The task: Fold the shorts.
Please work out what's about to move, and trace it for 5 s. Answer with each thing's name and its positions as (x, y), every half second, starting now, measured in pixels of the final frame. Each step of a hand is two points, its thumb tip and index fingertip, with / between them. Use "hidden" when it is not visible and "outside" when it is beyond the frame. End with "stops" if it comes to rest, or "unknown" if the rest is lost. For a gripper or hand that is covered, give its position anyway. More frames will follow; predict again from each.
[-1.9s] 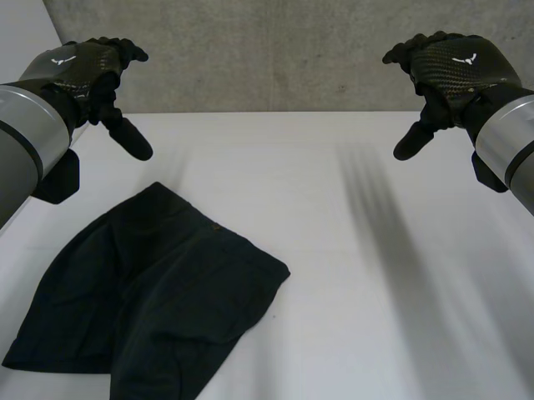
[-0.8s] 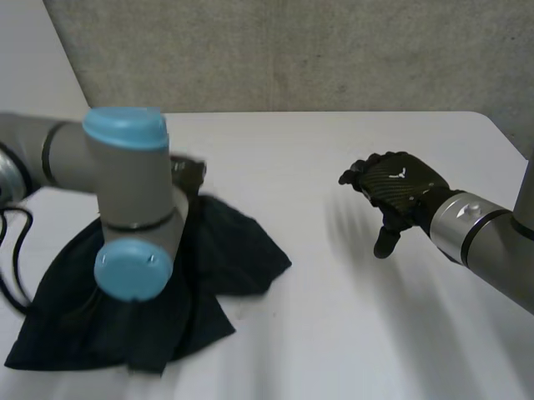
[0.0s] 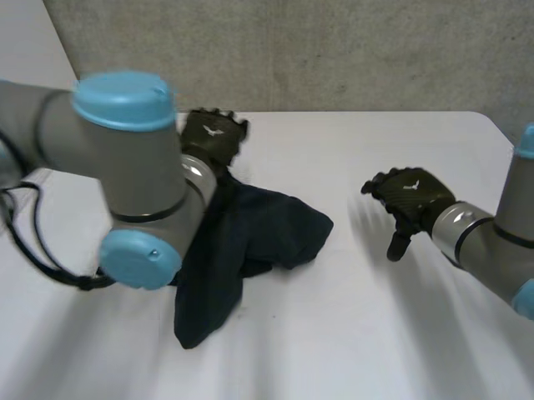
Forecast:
dark green shorts: (219, 234) (219, 234) (213, 246) (228, 196) (237, 215) (245, 234) (261, 236) (279, 235) (290, 211) (269, 98) (267, 114)
left robot hand: (233, 181)/(245, 132) (180, 291)/(192, 262) (179, 299)/(191, 281) (144, 185)/(155, 166) (151, 228)/(161, 201) (158, 271)/(167, 236) (158, 248)/(168, 215) (156, 208)/(168, 181) (154, 160)/(167, 137) (152, 78)/(162, 54) (159, 121)/(170, 97)
right robot hand: (393, 258)/(363, 192) (329, 264)/(305, 205) (314, 227)/(305, 210) (361, 132)/(345, 106) (346, 176)/(331, 151) (330, 220)/(317, 195) (343, 207)/(330, 183) (362, 179)/(349, 157) (380, 144)/(367, 122) (391, 79)/(377, 51) (398, 125)/(381, 95)

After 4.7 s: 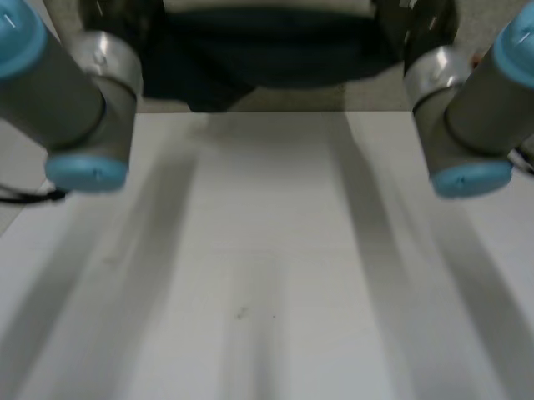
dark green shorts: (260, 53) (272, 155) (283, 257) (287, 258) (289, 233) (287, 223) (303, 226) (319, 229) (327, 231) (331, 232) (331, 232)
left robot hand: (151, 45)/(160, 20) (164, 172)/(177, 148) (177, 300)/(194, 275) (185, 269)/(204, 232) (193, 199)/(213, 147) (186, 209)/(202, 158) (173, 207)/(188, 142) (183, 189)/(199, 110) (207, 188)/(222, 110) (223, 193)/(237, 116) (224, 208)/(240, 132)
right robot hand: (395, 53)/(381, 23) (400, 172)/(381, 144) (404, 291)/(381, 265) (399, 268)/(376, 229) (391, 209)/(368, 155) (386, 229)/(370, 189) (406, 218)/(391, 191) (398, 186)/(385, 147) (363, 178)/(353, 118) (369, 195)/(359, 134) (436, 249)/(421, 218)

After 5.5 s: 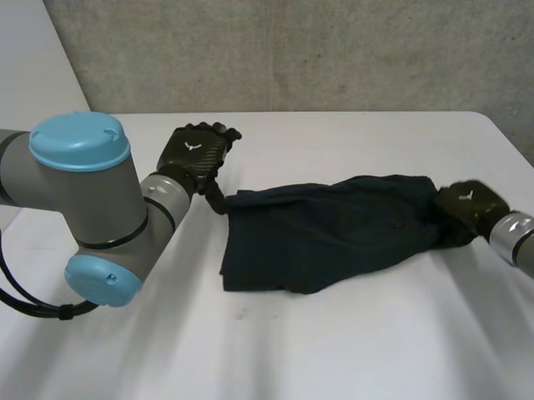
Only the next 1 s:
dark green shorts: (334, 231) (300, 232) (285, 234)
left robot hand: (224, 212)/(239, 136) (204, 201)/(217, 123) (228, 188)/(244, 110)
right robot hand: (446, 235)/(433, 208) (304, 221)/(289, 212) (289, 217)/(271, 176)

